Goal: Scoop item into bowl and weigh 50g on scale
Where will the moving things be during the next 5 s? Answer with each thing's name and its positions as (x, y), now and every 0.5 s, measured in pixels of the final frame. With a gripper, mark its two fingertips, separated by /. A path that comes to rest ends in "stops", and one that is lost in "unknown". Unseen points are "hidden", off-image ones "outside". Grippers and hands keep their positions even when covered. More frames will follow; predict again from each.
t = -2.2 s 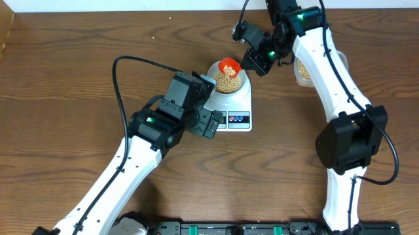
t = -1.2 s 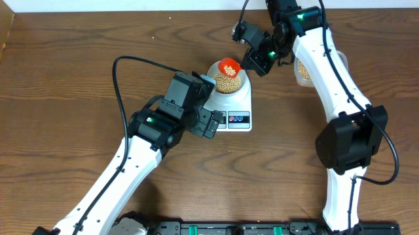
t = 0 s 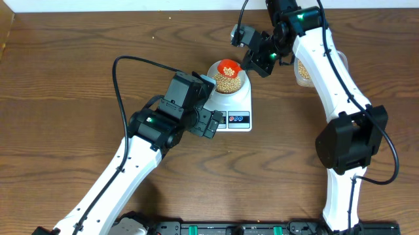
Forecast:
red measuring scoop: (231, 69) (231, 69) (230, 69) (230, 71) (229, 74) (229, 78) (231, 72) (234, 68) (235, 67) stops
robot's right gripper: (243, 67)/(243, 67) (243, 67)/(243, 67) (243, 67)/(243, 67) (243, 67)/(243, 67) (243, 67)/(243, 67) (243, 75)/(243, 75) (250, 69)/(250, 69) (250, 65)/(250, 65) (252, 65)/(252, 65) stops

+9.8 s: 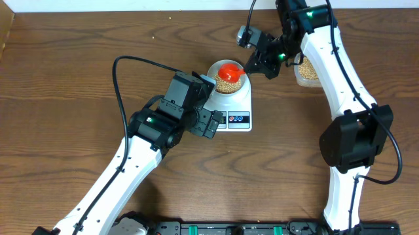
red measuring scoop: (231, 72) (231, 71) (231, 69) (231, 65) (238, 52) (274, 31) (332, 33) (349, 41) (354, 43) (357, 42) (350, 47)
robot's right gripper: (247, 70)/(247, 70) (246, 69)/(246, 69) (246, 67)/(246, 67) (241, 66)/(241, 66) (244, 54)/(244, 54) (293, 35)/(293, 35) (347, 39)/(347, 39) (366, 47)/(366, 47) (365, 49)/(365, 49) (369, 46)/(369, 46) (361, 50)/(361, 50)

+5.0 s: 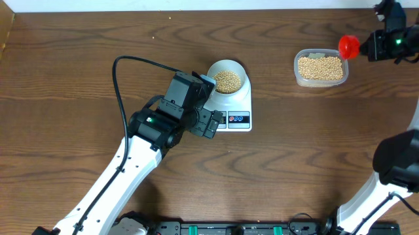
red measuring scoop: (350, 47) (346, 52) (340, 56) (335, 57) (325, 67) (317, 69) (319, 68) (322, 64) (317, 59) (307, 52) (295, 48)
robot's right gripper: (361, 50)/(361, 50) (357, 53)/(357, 53) (351, 57)/(351, 57) (347, 57)/(347, 57) (334, 67)/(334, 67) (323, 70)/(323, 70) (334, 69)/(334, 69) (333, 65)/(333, 65) (332, 62)/(332, 62) (324, 55)/(324, 55) (305, 52)/(305, 52)

